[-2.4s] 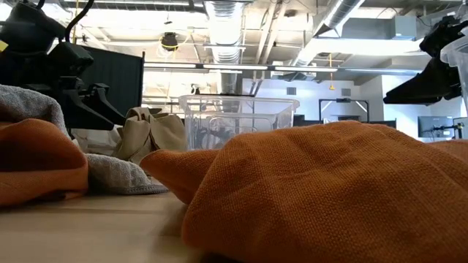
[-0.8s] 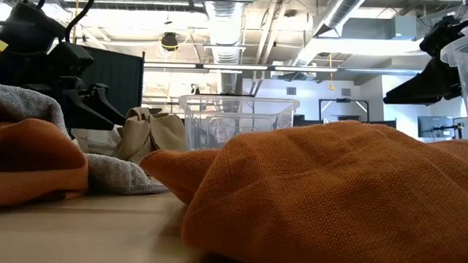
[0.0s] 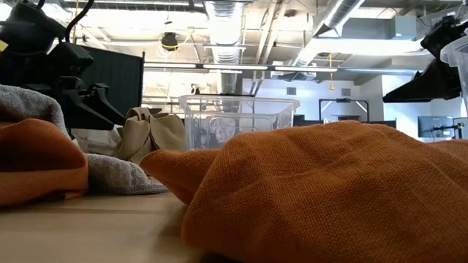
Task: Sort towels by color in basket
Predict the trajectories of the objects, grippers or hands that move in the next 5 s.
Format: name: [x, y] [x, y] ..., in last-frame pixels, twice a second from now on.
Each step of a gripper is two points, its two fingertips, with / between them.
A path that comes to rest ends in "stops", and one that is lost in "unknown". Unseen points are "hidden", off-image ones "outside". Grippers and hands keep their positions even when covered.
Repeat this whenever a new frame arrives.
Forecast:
robot's right gripper: [385, 97]/[382, 98] [382, 87]/[380, 94] [376, 41]/[373, 52] outside outside [346, 52]/[349, 50] [350, 95]/[353, 87] [351, 128]/[356, 118] [345, 142]/[355, 136] [339, 135]/[350, 136] [333, 121]/[347, 125]

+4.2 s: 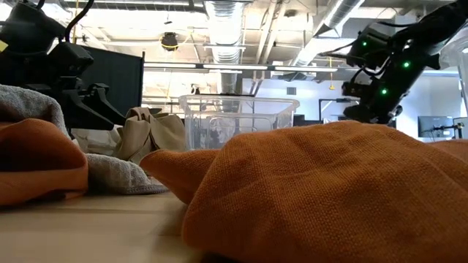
salmon pink towel: hidden hidden hidden hidden hidden hidden [325, 124] [325, 105] [325, 86] [308, 85] [299, 91]
robot's right gripper: [345, 142]/[356, 137] [334, 122]/[345, 124] [334, 130]/[350, 133] [330, 143]/[347, 145] [328, 151]/[334, 152] [320, 119]/[320, 119] [326, 81]/[327, 82] [333, 41]/[334, 41] outside/[331, 0] outside [258, 37]/[259, 38]

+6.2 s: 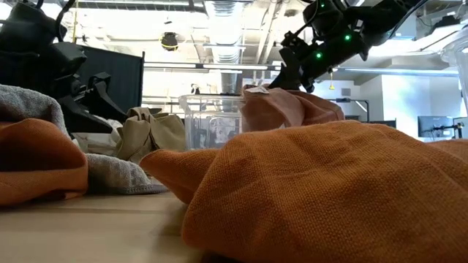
salmon pink towel: [291, 117] [290, 116] [289, 115] [288, 115] [287, 115] [283, 115] [284, 109] [296, 86] [291, 100] [289, 97] [290, 88]
red towel: hidden hidden hidden hidden hidden hidden hidden [325, 101] [345, 128] [344, 130] [342, 142]
robot's left gripper: [124, 125]/[110, 136] [123, 127]/[111, 132] [125, 120]/[118, 116] [134, 105]/[131, 101] [134, 105]/[131, 101] [133, 107]/[130, 103] [133, 107]/[130, 103] [133, 107]/[130, 103] [133, 108]/[130, 103] [133, 109]/[130, 104] [132, 111]/[129, 107]
robot's right gripper: [263, 94]/[264, 94] [260, 76]/[266, 80] [301, 59]/[304, 66] [323, 101]/[325, 101] [320, 149]/[325, 137] [316, 142]/[321, 135] [312, 118]/[312, 117] [317, 57]/[318, 57] [317, 87]/[318, 87] [308, 78]/[308, 78] [286, 44]/[286, 44]

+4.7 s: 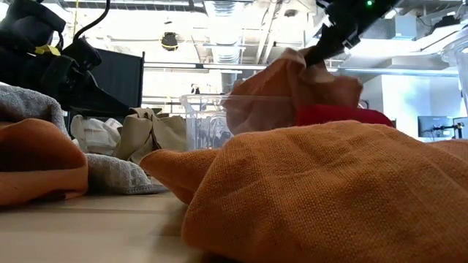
salmon pink towel: [288, 96] [275, 89] [244, 101] [234, 118] [239, 126] [243, 129] stops
red towel: [344, 131] [342, 142] hidden hidden hidden hidden hidden hidden hidden hidden hidden
clear plastic bin: [241, 129] [241, 129] [241, 129] [242, 129] [244, 127] [250, 128] stops
robot's right gripper: [302, 64]/[303, 64] [269, 44]/[269, 44] [231, 46]/[231, 46] [233, 109]/[233, 109] [239, 134]/[240, 134] [237, 98]/[239, 98] [227, 96]/[230, 96] [227, 120]/[229, 120] [237, 54]/[239, 56] [272, 17]/[271, 22] [287, 17]/[283, 23]

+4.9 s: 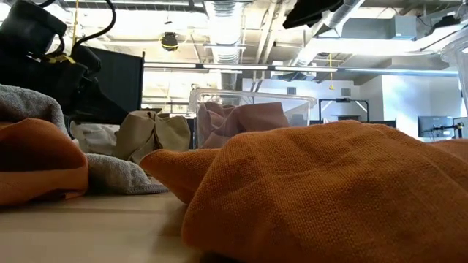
tan towel: [151, 141] [152, 142] [154, 142] [158, 143] [163, 143] [167, 144] [165, 141] [158, 123] [160, 104] [156, 123] [152, 136]
white checked towel: [97, 145] [97, 145] [97, 146] [99, 147] [101, 148] [102, 148] [102, 145] [103, 130] [108, 118] [102, 132] [94, 144]
robot's left gripper: [129, 117]/[130, 113] [124, 117]/[131, 115] [131, 122]/[136, 123] [135, 138]/[139, 143] [146, 150]/[148, 160] [146, 172]/[144, 181] [147, 161]/[146, 162] [140, 106]/[140, 105] [141, 79]/[140, 78] [140, 86]/[139, 83] [156, 99]/[150, 100]
robot's right gripper: [287, 20]/[283, 25] [291, 9]/[286, 15] [277, 38]/[272, 43] [282, 31]/[276, 37] [300, 35]/[293, 42] [326, 11]/[317, 19] [339, 2]/[329, 10] [324, 7]/[315, 14] [316, 5]/[307, 12] [315, 4]/[307, 11] [307, 1]/[300, 9]

